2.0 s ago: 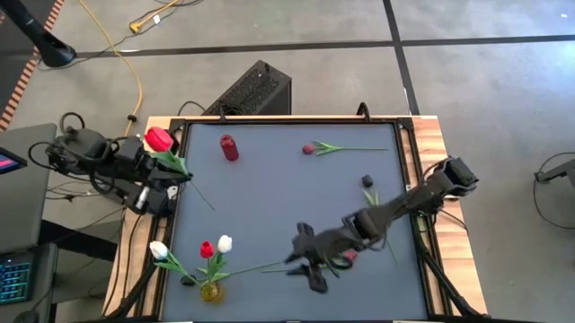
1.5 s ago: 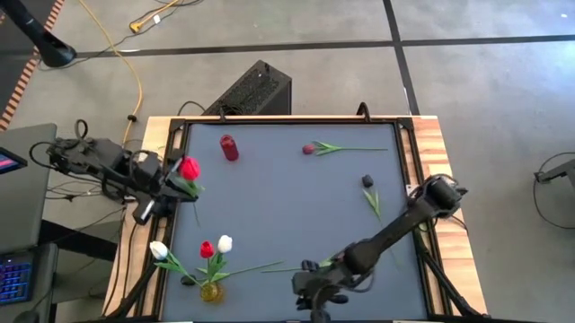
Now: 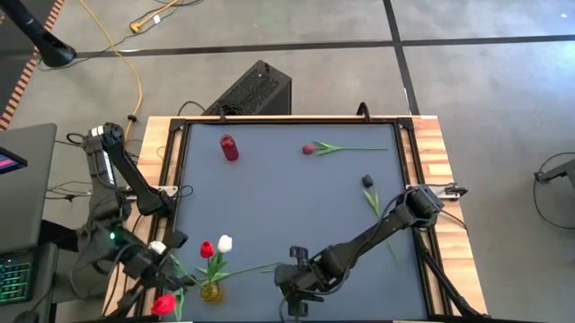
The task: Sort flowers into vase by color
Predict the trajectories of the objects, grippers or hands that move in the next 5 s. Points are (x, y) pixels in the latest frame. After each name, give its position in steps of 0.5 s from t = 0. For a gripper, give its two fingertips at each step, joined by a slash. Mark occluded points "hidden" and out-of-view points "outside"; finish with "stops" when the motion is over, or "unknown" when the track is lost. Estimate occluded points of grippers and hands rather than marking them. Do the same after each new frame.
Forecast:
bright red tulip: (172, 305) (178, 310) (175, 307) (181, 311) (188, 312) (195, 299) (199, 293) (199, 313) stops
robot's left gripper: (185, 293)/(185, 293) (191, 300)/(191, 300) (189, 298)/(189, 298) (194, 301)/(194, 301) (198, 301)/(198, 301) (201, 294)/(201, 294) (202, 293)/(202, 293) (199, 299)/(195, 307) (195, 292)/(187, 305) (181, 278)/(171, 291) (173, 228)/(164, 240)
robot's right gripper: (284, 287)/(284, 286) (278, 274)/(278, 273) (265, 249)/(265, 248) (263, 239)/(263, 238) (263, 240)/(263, 239) (274, 276)/(274, 275) (288, 293)/(288, 292) (287, 292)/(287, 291) (287, 291)/(287, 290) (287, 290)/(287, 289) (287, 276)/(287, 275)

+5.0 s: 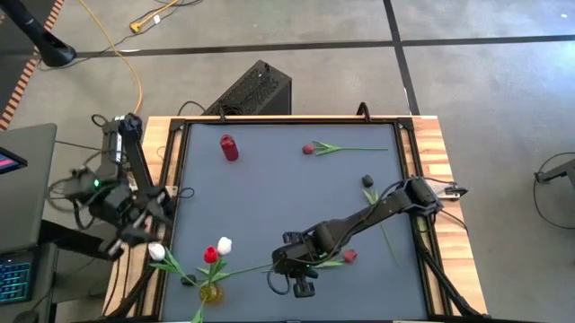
black tulip: (376, 205) (376, 205) (376, 205) (376, 205) (376, 205) (376, 205) (374, 206) (362, 199) (335, 161) (309, 141) (283, 120)
robot's left gripper: (173, 228)/(164, 240) (192, 197)/(187, 208) (213, 187)/(211, 199) (231, 175)/(230, 187) (238, 173)/(236, 185) (239, 173)/(238, 184) (239, 173)/(238, 185) (239, 174)/(237, 185) (239, 172)/(237, 184) (238, 152)/(239, 163) (246, 140)/(248, 150)
robot's right gripper: (287, 276)/(287, 275) (288, 234)/(288, 233) (311, 185)/(311, 184) (346, 181)/(346, 181) (371, 199)/(376, 195) (373, 212)/(383, 205) (373, 216)/(381, 212) (370, 209)/(371, 209) (336, 171)/(337, 170) (314, 129)/(314, 129) (289, 124)/(289, 124)

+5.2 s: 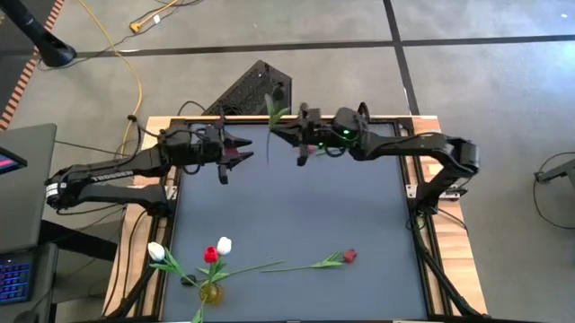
black tulip: (273, 112) (256, 127) (255, 133) (255, 133) (255, 134) (254, 136) (255, 136) (256, 132) (246, 115) (227, 95) (213, 85)
robot's left gripper: (251, 143)/(253, 153) (253, 141)/(254, 151) (246, 141)/(247, 151) (255, 153)/(254, 162) (256, 156)/(254, 165) (256, 153)/(255, 158) (255, 154)/(255, 154) (255, 153)/(255, 153) (253, 145)/(253, 145) (224, 117)/(224, 117) (217, 108)/(217, 108)
robot's right gripper: (271, 129)/(271, 128) (255, 143)/(255, 142) (255, 147)/(255, 147) (255, 148)/(255, 148) (254, 149)/(254, 148) (254, 149)/(254, 149) (254, 150)/(254, 149) (255, 152)/(254, 147) (256, 155)/(255, 142) (258, 160)/(257, 148) (261, 166)/(260, 153)

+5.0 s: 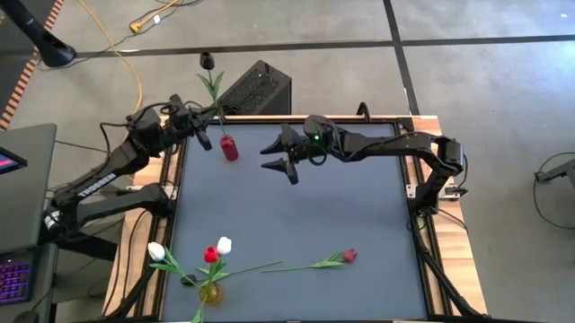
black tulip: (213, 85) (215, 88) (218, 95) (220, 101) (221, 109) (221, 119) (223, 133) (224, 137) stops
robot's left gripper: (218, 108)/(218, 108) (217, 109)/(217, 109) (219, 114)/(219, 114) (223, 120)/(223, 120) (223, 129)/(223, 129) (223, 132)/(224, 133) (222, 135)/(227, 140) (215, 139)/(220, 144) (214, 165)/(218, 169) (215, 189)/(218, 193) (215, 206)/(216, 212)
robot's right gripper: (261, 166)/(260, 153) (261, 165)/(261, 152) (261, 166)/(260, 153) (261, 169)/(260, 156) (261, 173)/(260, 160) (261, 174)/(260, 162) (261, 181)/(259, 169) (262, 182)/(260, 170) (286, 192)/(285, 181) (310, 209)/(310, 198) (319, 237)/(319, 225)

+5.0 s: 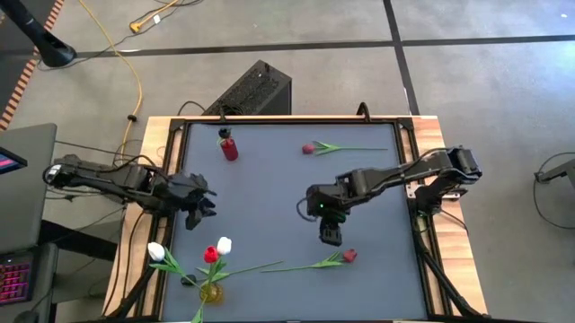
dark pink tulip: (330, 148) (330, 148) (330, 148) (330, 148) (330, 148) (330, 148) (331, 146) (320, 137) (301, 122) (282, 107) (269, 100)
robot's left gripper: (215, 207)/(216, 214) (219, 226)/(217, 233) (227, 228)/(226, 235) (231, 230)/(231, 237) (233, 225)/(233, 232) stops
robot's right gripper: (319, 238)/(320, 226) (322, 252)/(324, 239) (323, 228)/(323, 215) (327, 160)/(330, 149) (339, 141)/(342, 131) (347, 150)/(348, 142) (349, 149)/(349, 148) (348, 149)/(348, 149) (321, 132)/(321, 132) (286, 125)/(286, 124) (270, 116)/(270, 116)

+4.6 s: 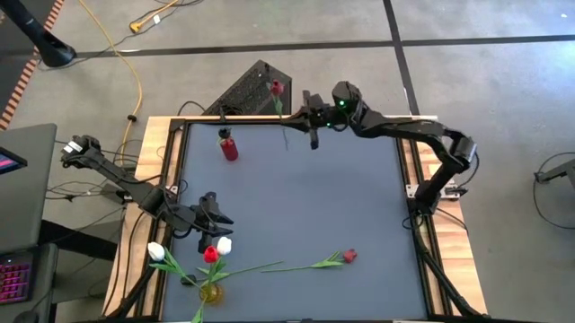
dark pink tulip: (279, 104) (266, 99) (256, 95) (249, 94) (244, 94) (244, 89) (247, 83) (249, 78) (253, 73) stops
robot's left gripper: (233, 224)/(233, 232) (233, 224)/(233, 232) (233, 217)/(232, 225) (232, 214)/(232, 221) (232, 213)/(232, 221) (217, 179)/(218, 188) (188, 117)/(193, 126) (208, 80)/(214, 87) (224, 86)/(225, 93) (235, 100)/(234, 107) (240, 103)/(240, 111)
robot's right gripper: (281, 123)/(281, 123) (267, 115)/(267, 115) (249, 107)/(249, 107) (238, 111)/(238, 111) (237, 108)/(237, 108) (241, 105)/(241, 104) (240, 105)/(240, 105) (238, 104)/(238, 104) (246, 87)/(246, 86) (245, 92)/(245, 92) (242, 97)/(242, 97)

